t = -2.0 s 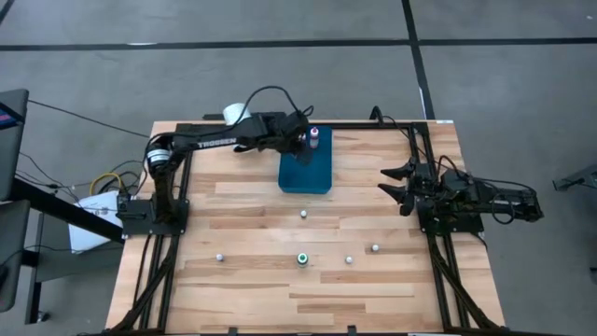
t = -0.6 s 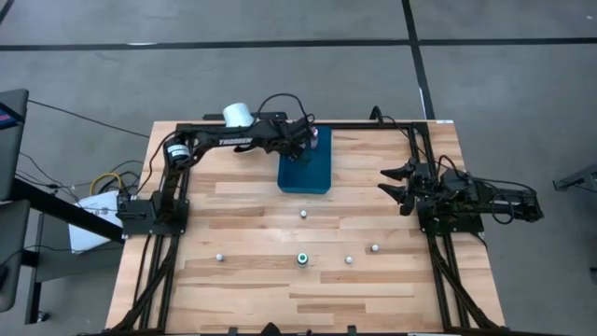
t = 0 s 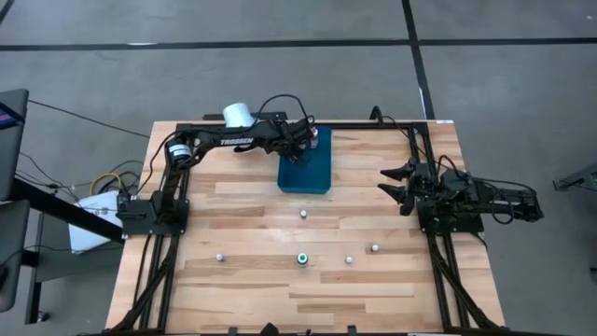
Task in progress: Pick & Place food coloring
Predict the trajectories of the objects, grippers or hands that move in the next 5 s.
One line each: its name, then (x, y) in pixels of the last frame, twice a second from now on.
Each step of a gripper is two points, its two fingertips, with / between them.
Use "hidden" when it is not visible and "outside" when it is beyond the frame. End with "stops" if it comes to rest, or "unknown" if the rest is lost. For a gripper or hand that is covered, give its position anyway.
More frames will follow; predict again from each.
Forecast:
robot's left gripper: (288, 148)/(295, 153) (286, 148)/(294, 154) (286, 148)/(294, 154) (286, 148)/(294, 154) (286, 147)/(293, 153) (285, 145)/(295, 154) (287, 145)/(298, 155) (272, 173)/(284, 185) (269, 188)/(281, 201) (276, 206)/(284, 222) (290, 242)/(297, 258)

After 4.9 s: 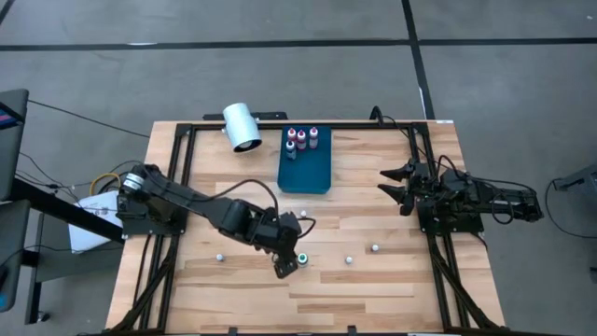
robot's left gripper: (290, 239)/(296, 255) (293, 245)/(302, 260) (295, 251)/(304, 265) (298, 245)/(307, 259) (300, 251)/(309, 264) (299, 248)/(308, 261) (299, 244)/(308, 256) (301, 246)/(309, 257) (304, 248)/(307, 253) (304, 248)/(308, 253) (318, 236)/(322, 241)

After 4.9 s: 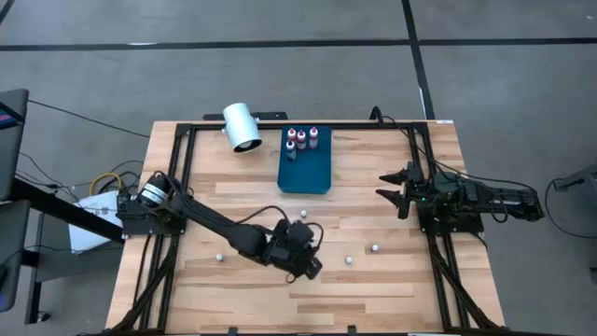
robot's left gripper: (315, 241)/(319, 246) (328, 207)/(332, 213) (324, 160)/(329, 165) (317, 136)/(323, 140) (312, 141)/(317, 145) (312, 143)/(317, 147) (309, 142)/(313, 146) stops

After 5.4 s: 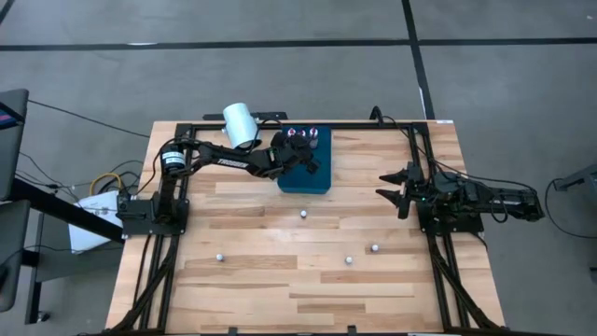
robot's left gripper: (302, 142)/(311, 148) (307, 136)/(317, 144) (312, 129)/(323, 138) (306, 138)/(316, 148) (294, 172)/(306, 182) (270, 190)/(284, 199) (250, 181)/(264, 189) (241, 180)/(253, 189) (240, 187)/(248, 197) (235, 191)/(241, 203) (236, 195)/(241, 206)
robot's right gripper: (376, 190)/(379, 178) (376, 190)/(379, 178) (376, 190)/(379, 178) (376, 190)/(379, 178) (376, 189)/(379, 179) (377, 191)/(378, 180) (372, 198)/(372, 185) (356, 198)/(357, 184) (328, 208)/(329, 193) (300, 220)/(301, 205) (301, 221)/(302, 207)

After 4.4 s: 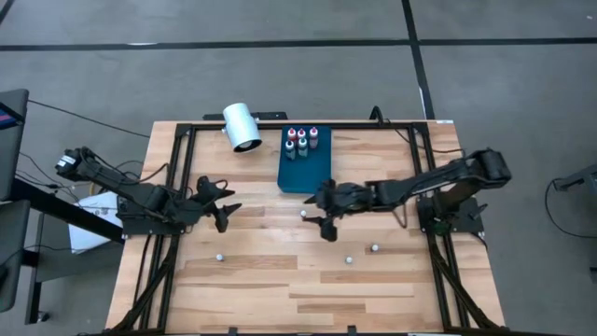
small white-capped bottle: (303, 215) (303, 215) (303, 215) (303, 215) (303, 215) (303, 215) (303, 215) (302, 215) (298, 211) (310, 180) (311, 160)
robot's right gripper: (304, 218)/(304, 203) (300, 222)/(301, 208) (303, 216)/(305, 202) (300, 218)/(304, 205) (301, 218)/(305, 205) (302, 217)/(305, 208) (303, 216)/(304, 210) (300, 214)/(301, 211) (296, 210)/(297, 207) (310, 183)/(311, 180) (316, 162)/(317, 160)

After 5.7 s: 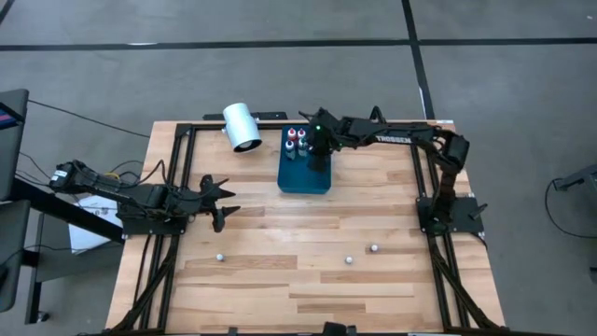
robot's right gripper: (311, 152)/(312, 149) (312, 154)/(313, 151) (313, 156)/(314, 154) (312, 151)/(313, 149) (312, 152)/(313, 149) (311, 153)/(314, 149) (314, 150)/(316, 146) (321, 149)/(323, 145) (345, 189)/(346, 184) (365, 207)/(367, 202) (375, 223)/(377, 219)

